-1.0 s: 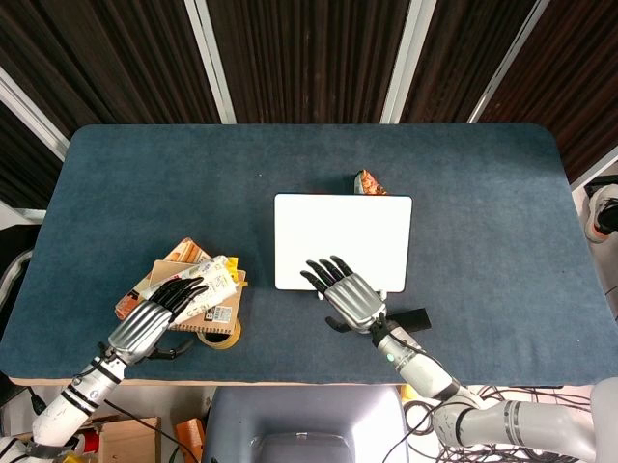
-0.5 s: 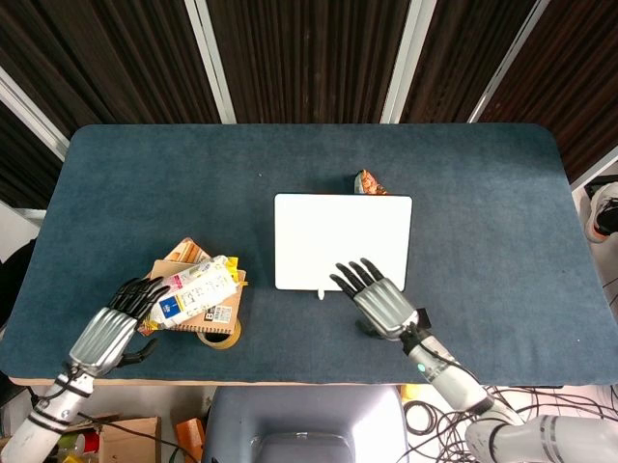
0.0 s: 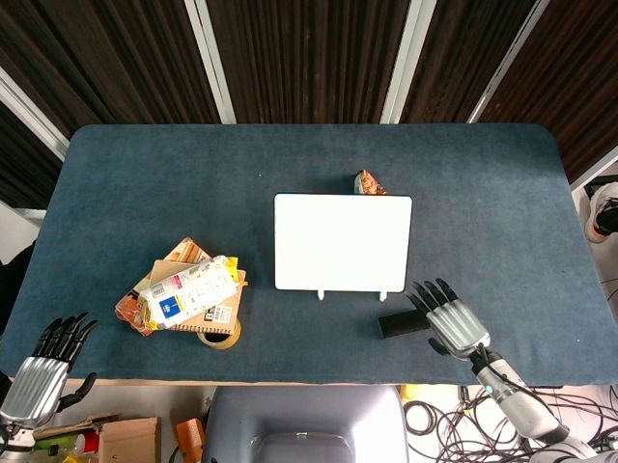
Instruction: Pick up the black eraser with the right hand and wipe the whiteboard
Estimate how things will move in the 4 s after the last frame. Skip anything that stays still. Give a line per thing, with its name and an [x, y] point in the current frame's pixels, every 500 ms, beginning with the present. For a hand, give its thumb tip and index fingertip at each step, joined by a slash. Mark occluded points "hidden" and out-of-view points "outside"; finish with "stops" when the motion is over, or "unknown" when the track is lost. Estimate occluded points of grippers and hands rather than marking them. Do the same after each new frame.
black eraser: [405, 323] [405, 323] [405, 323] [405, 323] [406, 322] [397, 306] [373, 244] [361, 235] [363, 234]
left robot hand: [95, 374]/[98, 321] [93, 372]/[94, 318] [89, 372]/[89, 318] [87, 371]/[88, 317] [87, 371]/[87, 317] [86, 371]/[86, 317] [88, 370]/[88, 316] [83, 370]/[81, 317] [81, 370]/[80, 317]
right robot hand: [430, 340]/[406, 293] [419, 342]/[398, 305] [408, 338]/[393, 308] [406, 337]/[393, 309] [406, 336]/[394, 309] [397, 319]/[385, 293] [373, 258]/[362, 231] [361, 249]/[349, 225] [363, 248]/[346, 206]

